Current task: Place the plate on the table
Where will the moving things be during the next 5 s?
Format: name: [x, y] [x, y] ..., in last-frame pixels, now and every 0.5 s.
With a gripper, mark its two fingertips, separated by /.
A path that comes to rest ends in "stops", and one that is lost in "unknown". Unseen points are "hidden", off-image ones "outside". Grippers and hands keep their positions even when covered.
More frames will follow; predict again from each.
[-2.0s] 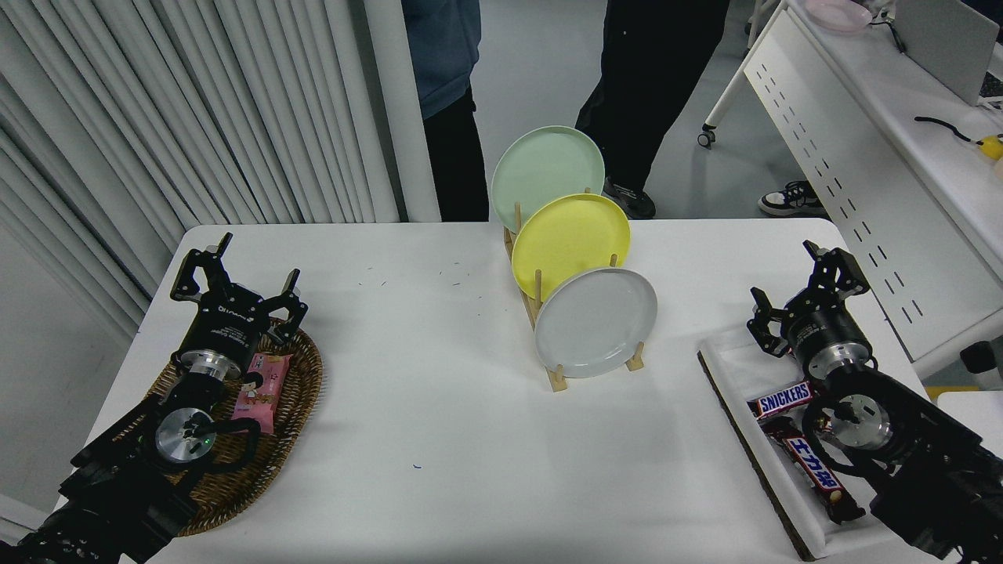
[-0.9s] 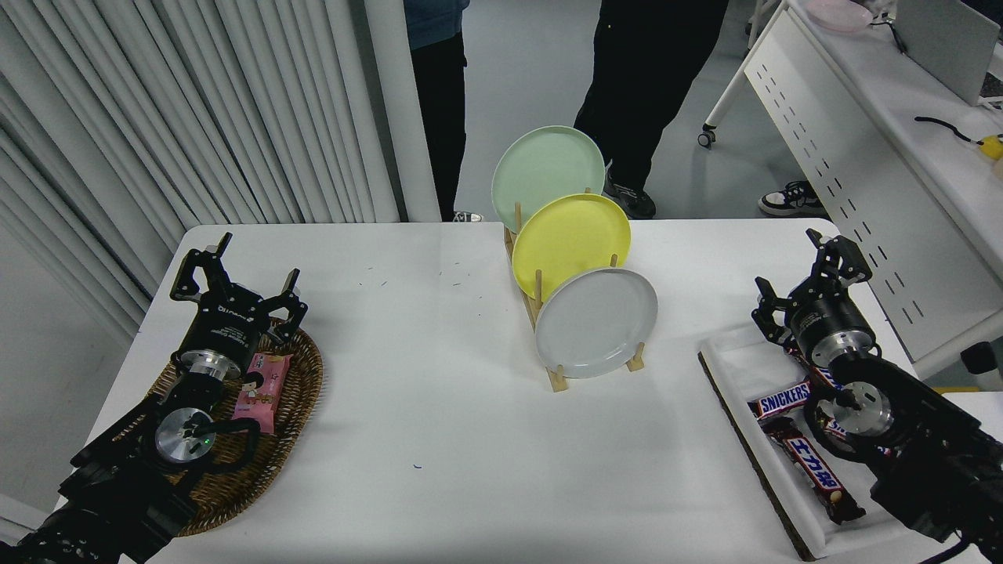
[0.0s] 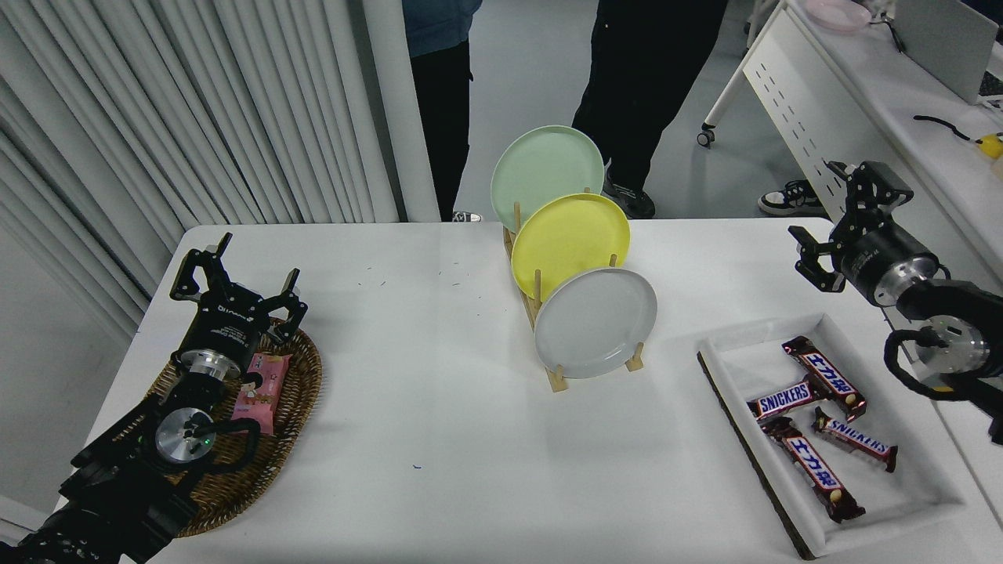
right gripper: [791, 229]/[829, 165] [768, 243]/[792, 175] [740, 278]/[752, 206] [676, 283]/[685, 210] [619, 311]/[624, 237] [604, 311]/[606, 237] [612, 295]/[617, 226] [610, 281]/[617, 226] [599, 280]/[607, 233] [593, 280]/[599, 242] [591, 279]/[597, 249]

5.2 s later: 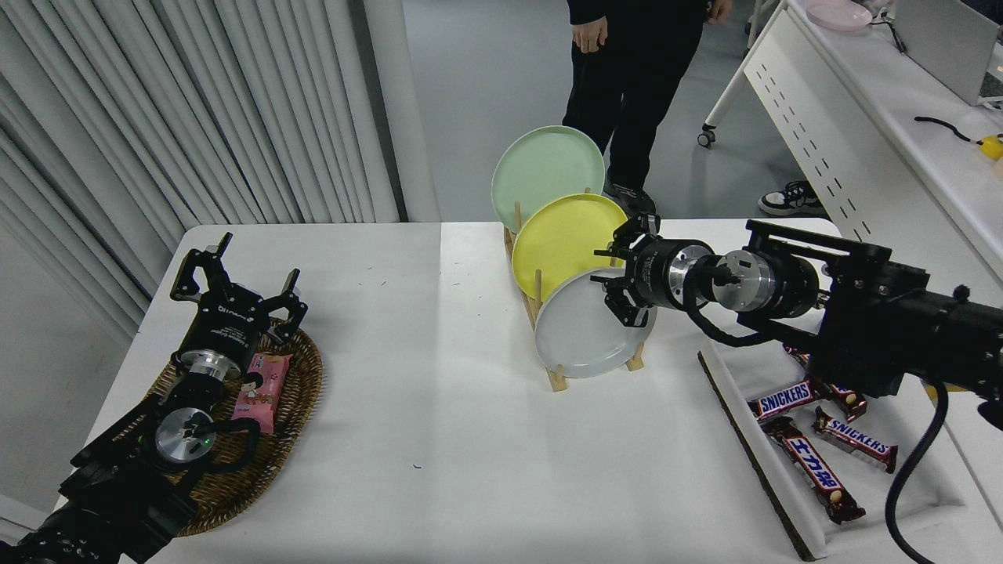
grey plate: [596, 323] [596, 323] [596, 323] [582, 321] [595, 288] [602, 252] [577, 215] [545, 261] [524, 370] [521, 431] [505, 458]
right gripper: [591, 279]/[596, 252] [594, 274]/[597, 257] [594, 273]/[596, 262] [591, 267]/[592, 260] [604, 228]/[605, 221] [613, 186]/[614, 178] [597, 141]/[599, 133] [572, 188]/[577, 181] [552, 300]/[558, 294] [551, 364]/[557, 360] [543, 401]/[550, 399]

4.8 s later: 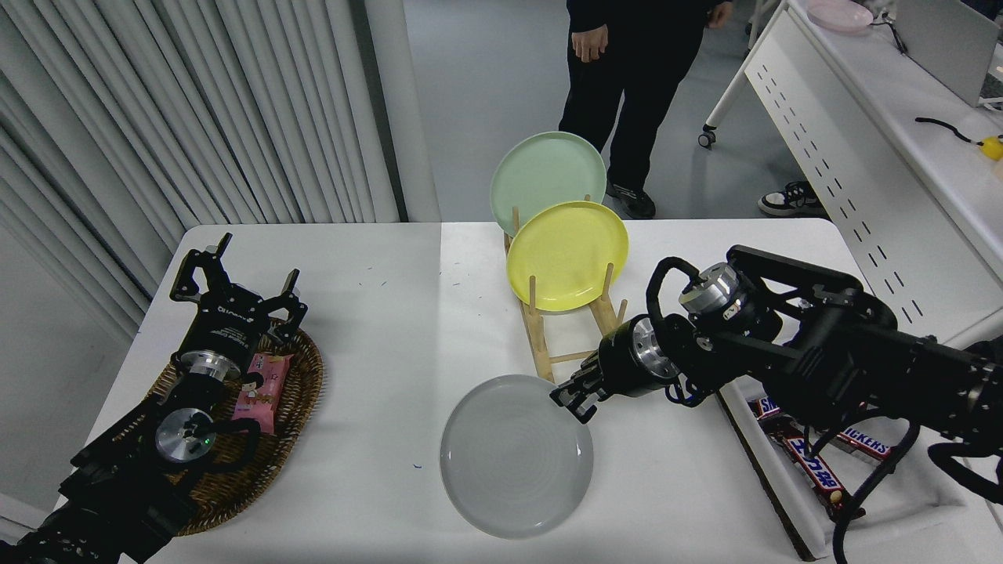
grey plate: [516, 456] [485, 462] [461, 481] [458, 490] stops
right gripper: [552, 396]/[558, 393] [527, 410]/[533, 410] [507, 430]/[513, 432] [503, 441]/[509, 443] [512, 442]/[517, 443] [514, 440]/[520, 442] [496, 449]/[520, 436] [473, 441]/[511, 406] [466, 406]/[503, 354] [469, 330]/[501, 266] [483, 231]/[518, 153]

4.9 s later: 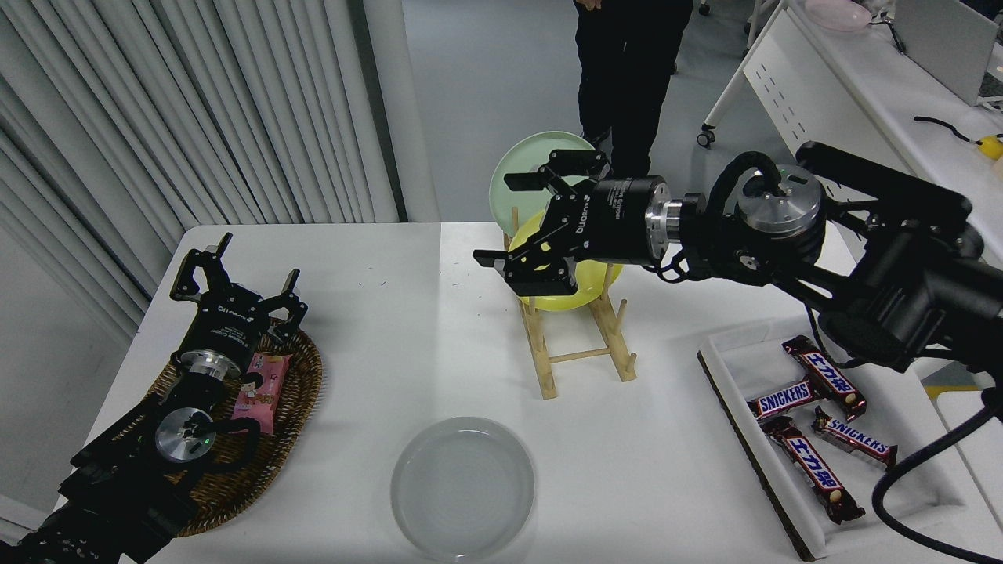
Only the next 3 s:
right gripper: [475, 255]/[506, 180] [518, 130]/[567, 44] [644, 91]/[715, 20] [711, 145]/[779, 85] [730, 209]/[789, 164] [725, 230]/[789, 190] [708, 235]/[773, 197]

